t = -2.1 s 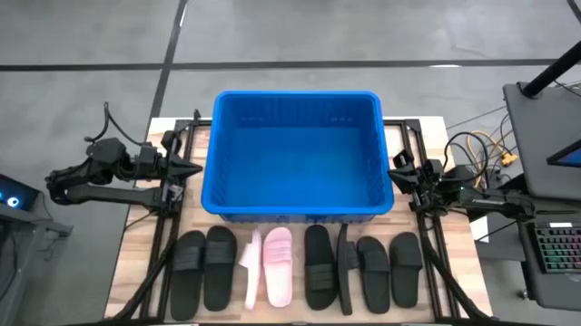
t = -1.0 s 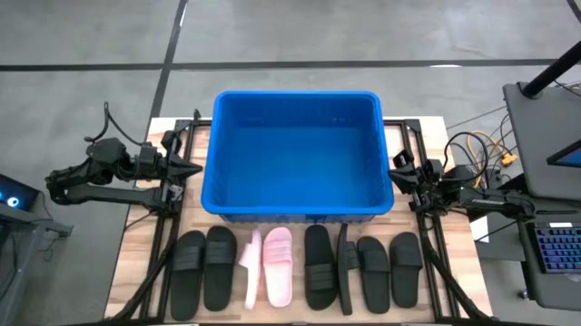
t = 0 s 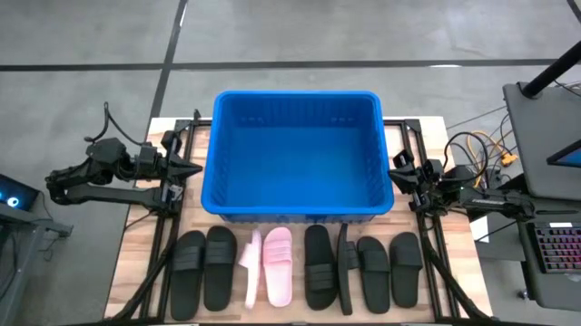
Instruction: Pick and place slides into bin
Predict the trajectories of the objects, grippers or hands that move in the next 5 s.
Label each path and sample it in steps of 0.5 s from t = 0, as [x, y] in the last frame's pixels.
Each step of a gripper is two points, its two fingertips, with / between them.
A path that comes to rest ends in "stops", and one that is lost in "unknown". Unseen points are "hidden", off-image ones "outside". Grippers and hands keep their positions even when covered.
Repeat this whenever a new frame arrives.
robot's left gripper: [213, 172]/[213, 172] [213, 172]/[213, 172] [212, 172]/[212, 172] [200, 158]/[200, 158] [206, 137]/[206, 140] [196, 118]/[190, 135] [222, 131]/[218, 148] [251, 153]/[250, 168] [254, 157]/[251, 172] [246, 154]/[243, 170] [243, 153]/[240, 168]
robot's right gripper: [389, 172]/[388, 171] [389, 172]/[388, 171] [389, 172]/[389, 171] [414, 159]/[413, 158] [414, 144]/[411, 139] [421, 140]/[413, 126] [364, 153]/[361, 142] [337, 189]/[335, 179] [336, 228]/[335, 217] [357, 257]/[358, 245] [376, 282]/[376, 269]

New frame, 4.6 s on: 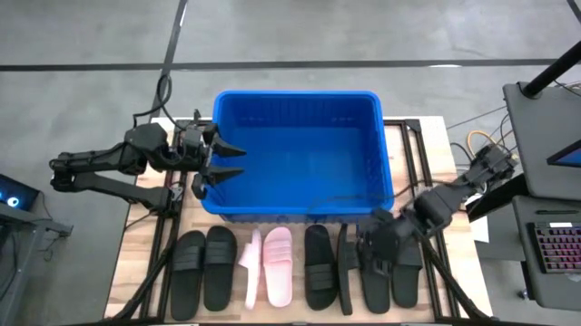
black slide sandal: [374, 273] [374, 273] [374, 273] [373, 273] [373, 272] [373, 271] [376, 274] [383, 284] [386, 276] [385, 247] [374, 200]
robot's right gripper: [363, 263]/[364, 250] [376, 285]/[376, 271] [376, 273]/[377, 261] [376, 271]/[378, 260] [380, 269]/[382, 257] [376, 264]/[379, 254] [383, 263]/[383, 263] [386, 268]/[386, 268] [394, 268]/[395, 267] [382, 232]/[382, 232] [374, 179]/[374, 179]

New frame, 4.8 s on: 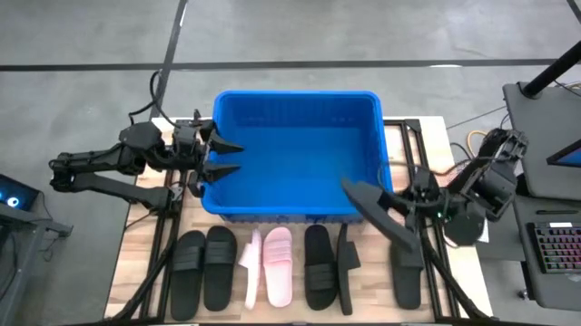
black slide sandal: [380, 213] [365, 180] [355, 160] [351, 152] [348, 147] [347, 145] [351, 147] [353, 146] [351, 146] [350, 151] [346, 153]
robot's right gripper: [379, 196]/[379, 195] [368, 165]/[368, 164] [361, 141]/[361, 141] [353, 135]/[353, 135] [345, 127]/[345, 127] [348, 135]/[348, 135] [352, 134]/[352, 134] [353, 132]/[353, 132] [352, 134]/[352, 133] [349, 142]/[352, 135] [350, 141]/[354, 129]

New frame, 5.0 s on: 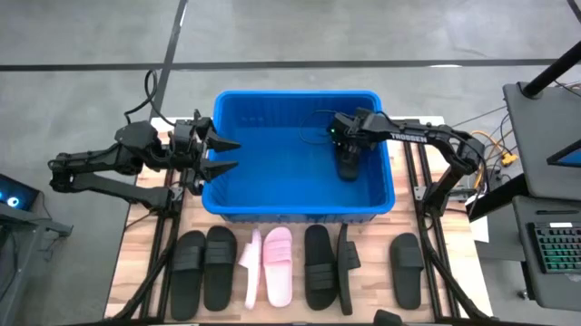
black slide sandal: [406, 269] [406, 269] [406, 269] [406, 269] [406, 269] [406, 269] [406, 269] [407, 268] [411, 275] [409, 284] [391, 245]
robot's right gripper: [350, 141]/[354, 129] [330, 146]/[335, 135] [341, 169]/[345, 155] [371, 228]/[371, 213] [388, 257]/[388, 241] [411, 277]/[411, 261] [412, 280]/[411, 266] [413, 260]/[415, 248] [419, 259]/[419, 259] [414, 263]/[414, 263] [383, 224]/[383, 224]

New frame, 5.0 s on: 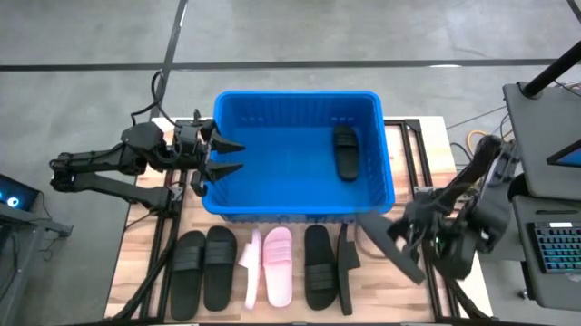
black slide sandal: [391, 245] [376, 205] [361, 164] [352, 142] [350, 143] stops
robot's left gripper: [245, 149]/[242, 164] [245, 148]/[242, 164] [246, 148]/[243, 163] [244, 142]/[242, 156] [242, 140]/[241, 153] stops
robot's right gripper: [383, 224]/[383, 224] [374, 160]/[374, 160] [369, 133]/[369, 133] [358, 123]/[358, 123] [354, 127]/[354, 127] [353, 129]/[353, 129] [352, 132]/[353, 128] [356, 137]/[358, 124] [359, 139]/[361, 123] [363, 145]/[365, 129] [347, 140]/[355, 127]

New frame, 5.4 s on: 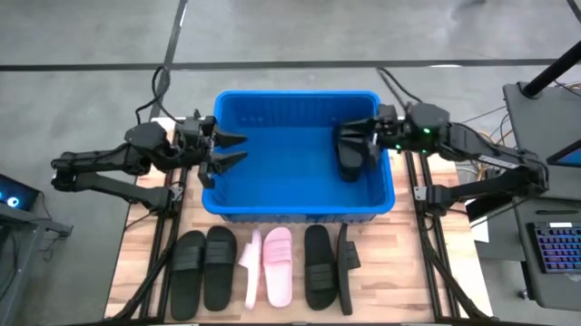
robot's left gripper: [249, 140]/[248, 154] [279, 163]/[276, 177] [294, 201]/[290, 213] [294, 237]/[294, 251] [280, 257]/[282, 272] [282, 254]/[284, 269] [280, 252]/[282, 266] [280, 247]/[283, 260] [282, 258]/[282, 259] [290, 260]/[290, 260] [299, 233]/[299, 234]
robot's right gripper: [341, 140]/[344, 127] [341, 161]/[343, 148] [357, 157]/[358, 142] [362, 159]/[363, 143] stops

